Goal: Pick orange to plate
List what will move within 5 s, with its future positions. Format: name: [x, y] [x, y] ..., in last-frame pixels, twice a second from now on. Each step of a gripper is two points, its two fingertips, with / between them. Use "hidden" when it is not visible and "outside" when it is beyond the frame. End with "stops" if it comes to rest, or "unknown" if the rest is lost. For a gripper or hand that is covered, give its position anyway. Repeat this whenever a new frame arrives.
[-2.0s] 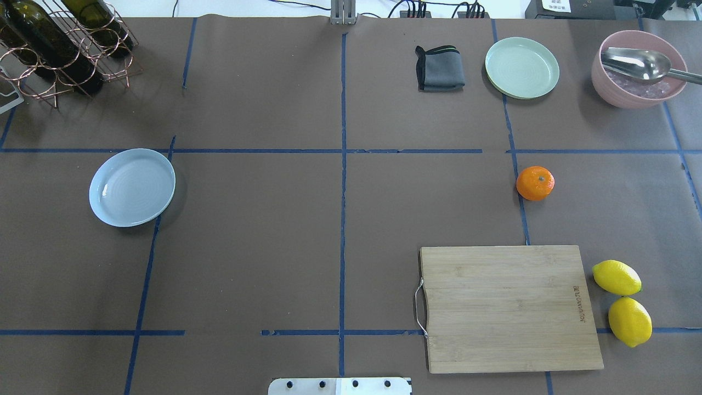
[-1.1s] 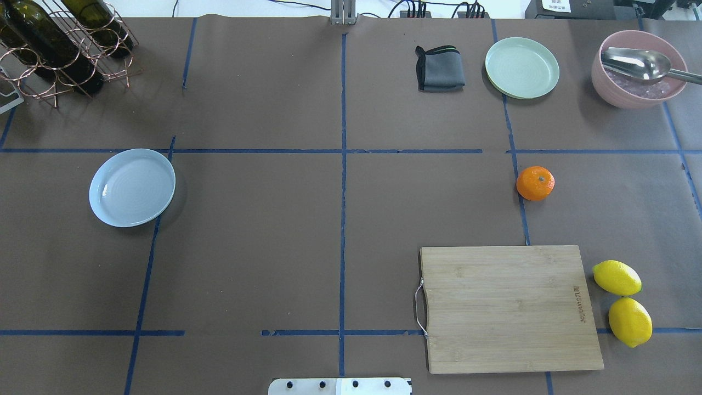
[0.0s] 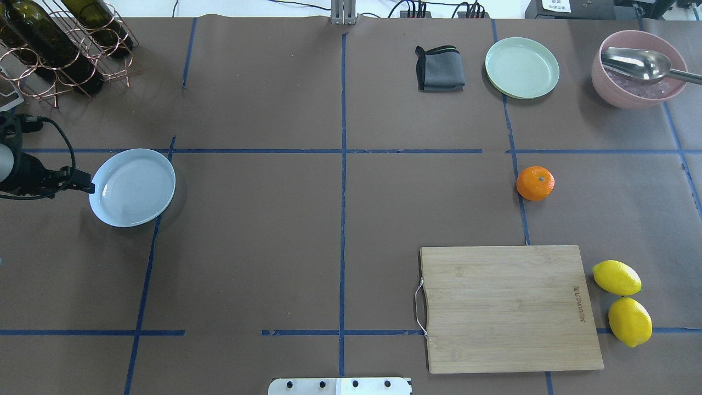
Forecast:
light blue plate: [133, 188] [133, 188] [133, 188] [135, 188] [177, 180] [226, 170] [275, 161] [323, 184] [335, 196] [336, 202] [336, 203]
robot's left gripper: [52, 193]/[90, 189] [72, 194]/[105, 191] [82, 195]/[106, 193] [93, 195]/[100, 194] [89, 190]/[90, 190] [105, 151]/[105, 150] [228, 174]/[229, 173] [288, 201]/[289, 200] [299, 210]/[301, 209] [273, 201]/[301, 184] [227, 180]/[264, 161]
robot's right gripper: outside outside outside outside outside outside outside outside outside [701, 111]/outside [614, 118]/[656, 120]

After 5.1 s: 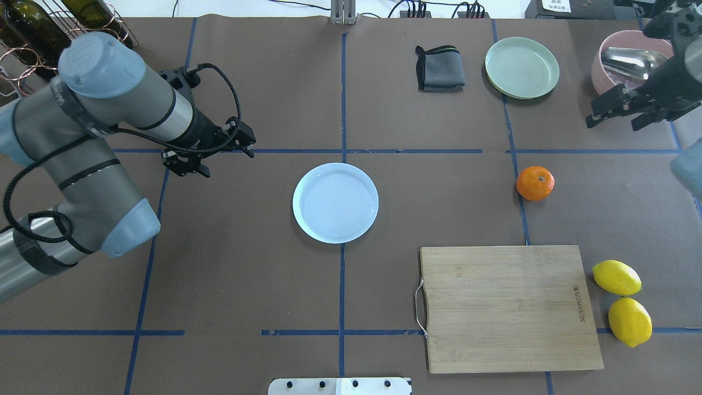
orange: [535, 183] [535, 183] [535, 183] [535, 183] [532, 181] [530, 179] [507, 176] [436, 170] [365, 181] [343, 198] [342, 200]
robot's left gripper: [212, 173]/[251, 155] [131, 119]/[178, 105] [63, 93]/[116, 84] [58, 92]/[111, 83] [58, 93]/[111, 84] [59, 94]/[112, 85] [57, 95]/[110, 86] [29, 98]/[83, 94] outside/[35, 102] outside/[17, 108] outside/[14, 110]
robot's right gripper: [591, 124]/[633, 126] [534, 153]/[575, 152] [517, 175]/[558, 170] [517, 178]/[555, 173] [515, 180]/[553, 174] [519, 181]/[549, 177] [498, 168]/[530, 165] [419, 162]/[452, 165] [349, 173]/[381, 178] [328, 191]/[359, 195] [316, 182]/[357, 188]

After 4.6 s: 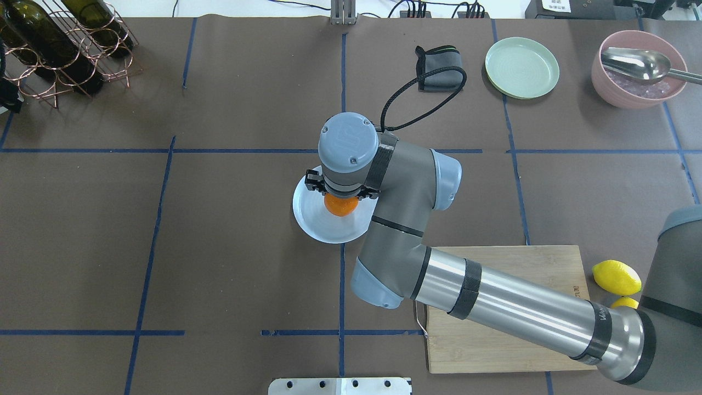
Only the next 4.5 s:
robot's left gripper: outside/[16, 108] outside/[14, 111] outside outside outside outside outside outside stops
robot's right gripper: [326, 191]/[358, 195] [317, 177]/[358, 183] [393, 127]/[436, 131] [533, 89]/[576, 85] [677, 111]/outside outside outside outside outside outside

